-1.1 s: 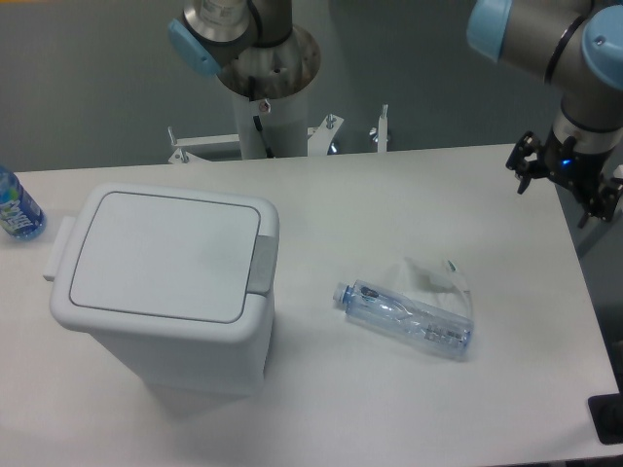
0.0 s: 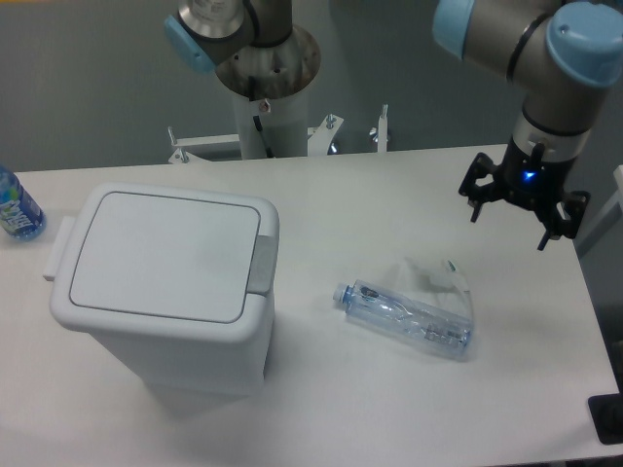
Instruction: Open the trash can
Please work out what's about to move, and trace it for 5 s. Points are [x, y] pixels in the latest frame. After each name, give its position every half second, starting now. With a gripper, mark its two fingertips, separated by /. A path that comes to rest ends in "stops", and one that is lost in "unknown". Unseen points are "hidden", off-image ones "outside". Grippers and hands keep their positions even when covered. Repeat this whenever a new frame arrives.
white trash can lid: [165, 256] [165, 256] [165, 256] [165, 256] [165, 256] [165, 256] [165, 256] [165, 256] [165, 256] [130, 239] [94, 222]
gripper: [539, 244]/[478, 218] [502, 257]/[433, 237] [418, 278]/[348, 256] [373, 283]/[303, 261] [348, 287]/[278, 266] [344, 288]/[275, 267] [338, 289]/[270, 268] [338, 291]/[271, 270] [338, 292]/[271, 272] [334, 295]/[267, 273] [339, 295]/[272, 275]

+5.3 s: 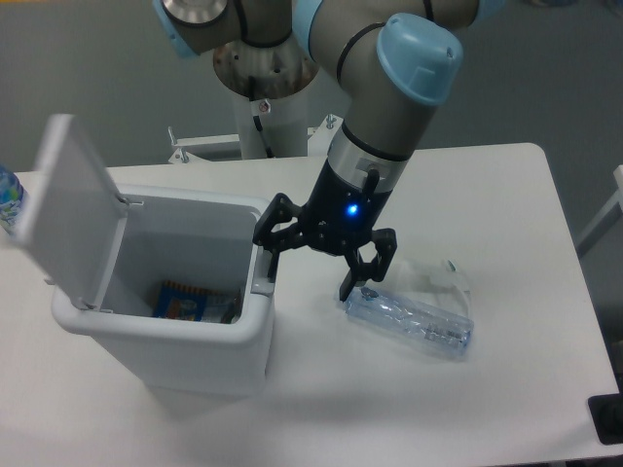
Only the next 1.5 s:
gripper: [339, 294]/[272, 274] [349, 292]/[279, 272] [496, 270]/[424, 261] [584, 246]/[514, 235]

